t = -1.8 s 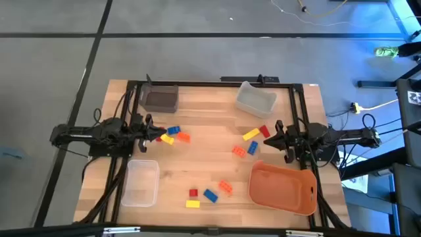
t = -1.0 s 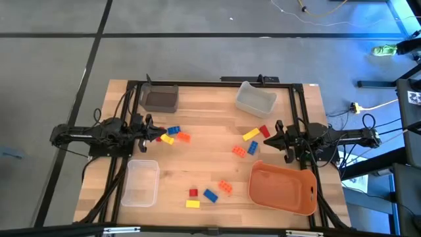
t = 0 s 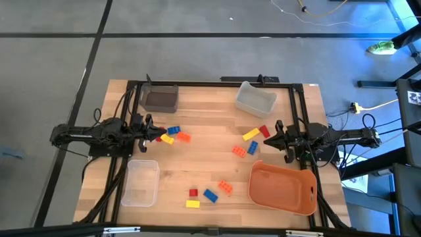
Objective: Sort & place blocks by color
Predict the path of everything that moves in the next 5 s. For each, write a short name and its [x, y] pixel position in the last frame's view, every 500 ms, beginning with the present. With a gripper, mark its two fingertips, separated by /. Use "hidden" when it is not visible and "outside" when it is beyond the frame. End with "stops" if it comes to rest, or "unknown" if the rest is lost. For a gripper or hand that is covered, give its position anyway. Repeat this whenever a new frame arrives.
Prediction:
robot's left gripper: [167, 132]/[167, 132] [167, 132]/[167, 132] [167, 132]/[167, 132] [167, 132]/[167, 132] [167, 132]/[167, 132] [167, 132]/[167, 132] [167, 132]/[167, 132] [167, 132]/[167, 132] [167, 132]/[167, 132] [167, 132]/[167, 132] [164, 121]/[164, 121]

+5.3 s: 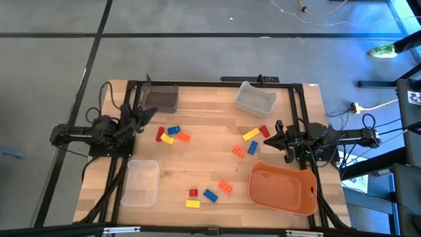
orange toy brick: [184, 137] [184, 137] hidden hidden hidden hidden [185, 96] [156, 82] [158, 98] [160, 100] [159, 102]
robot's left gripper: [157, 108]/[157, 108] [163, 112]/[165, 117] [180, 130]/[180, 141] [188, 134]/[185, 144] [188, 135]/[184, 144] [188, 134]/[187, 139] [182, 86]/[184, 91] [154, 85]/[158, 88] [159, 98]/[164, 100] stops

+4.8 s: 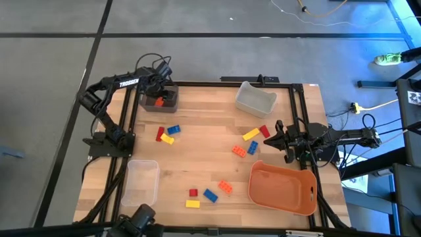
robot's left gripper: [157, 98]/[165, 100] [161, 81]/[170, 82] [179, 88]/[184, 92] [182, 105]/[181, 114] stops
robot's right gripper: [264, 143]/[264, 142] [264, 143]/[264, 142] [264, 143]/[264, 142] [264, 143]/[264, 142] [279, 126]/[278, 126] [293, 109]/[293, 109] [260, 125]/[258, 120] [245, 147]/[249, 139] [238, 152]/[243, 145] stops

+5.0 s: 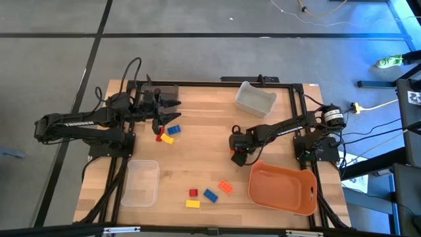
orange toy brick: [237, 151] [235, 150] [231, 140] [226, 139] [223, 144] [221, 145] [221, 145] [220, 145] [212, 128] [194, 107] [182, 109]
robot's left gripper: [181, 103]/[181, 113] [181, 103]/[181, 113] [185, 106]/[185, 114] [203, 131]/[207, 129] [213, 142]/[218, 139] [216, 145]/[221, 143] [216, 143]/[220, 141] [217, 144]/[219, 143] [215, 135]/[216, 135] [187, 100]/[187, 101] [179, 109]/[179, 112]
robot's right gripper: [239, 155]/[244, 148] [239, 154]/[241, 149] [235, 147]/[236, 143] [230, 144]/[231, 140] [227, 150]/[228, 145] [226, 150]/[227, 146] [225, 150]/[227, 145] [224, 149]/[226, 145] [244, 150]/[247, 140] [242, 142]/[244, 136] [248, 126]/[244, 119]

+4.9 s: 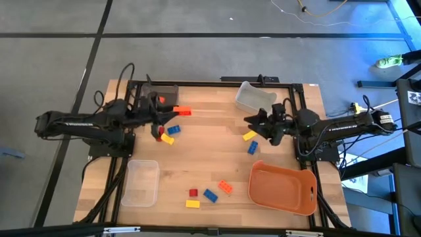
orange toy brick: [182, 111] [179, 103] [167, 91] [162, 93] [164, 101] stops
robot's left gripper: [179, 108]/[179, 112] [178, 108]/[179, 111] [156, 78]/[159, 80] [162, 94]/[164, 95] [162, 95]/[167, 97] [169, 81]/[174, 83] [172, 93]/[171, 99] [176, 109]/[175, 115] stops
robot's right gripper: [248, 126]/[244, 119] [247, 126]/[243, 120] [247, 126]/[243, 120] [246, 126]/[243, 120] [246, 126]/[243, 120] [246, 126]/[243, 120] [246, 126]/[243, 120] [246, 126]/[243, 120] [237, 140]/[237, 133] [226, 171]/[228, 161] [223, 186]/[229, 177]

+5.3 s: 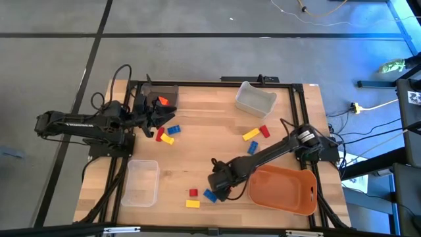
orange toy brick: [226, 187] hidden hidden hidden hidden [234, 143] [220, 145] [217, 149] [216, 148] [216, 150] [216, 152]
robot's left gripper: [176, 108]/[175, 114] [176, 108]/[174, 114] [176, 108]/[174, 114] [176, 108]/[174, 113] [176, 111]/[175, 118] [187, 115]/[187, 124] [213, 131]/[211, 140] [213, 144]/[210, 153] [214, 143]/[211, 151] [216, 146]/[213, 154] [219, 148]/[216, 155]
robot's right gripper: [225, 189]/[232, 180] [226, 195]/[233, 186] [226, 194]/[233, 185] [233, 185]/[235, 180] [238, 154]/[240, 148] [236, 150]/[235, 147] [221, 151]/[220, 148] [221, 155]/[220, 152] stops

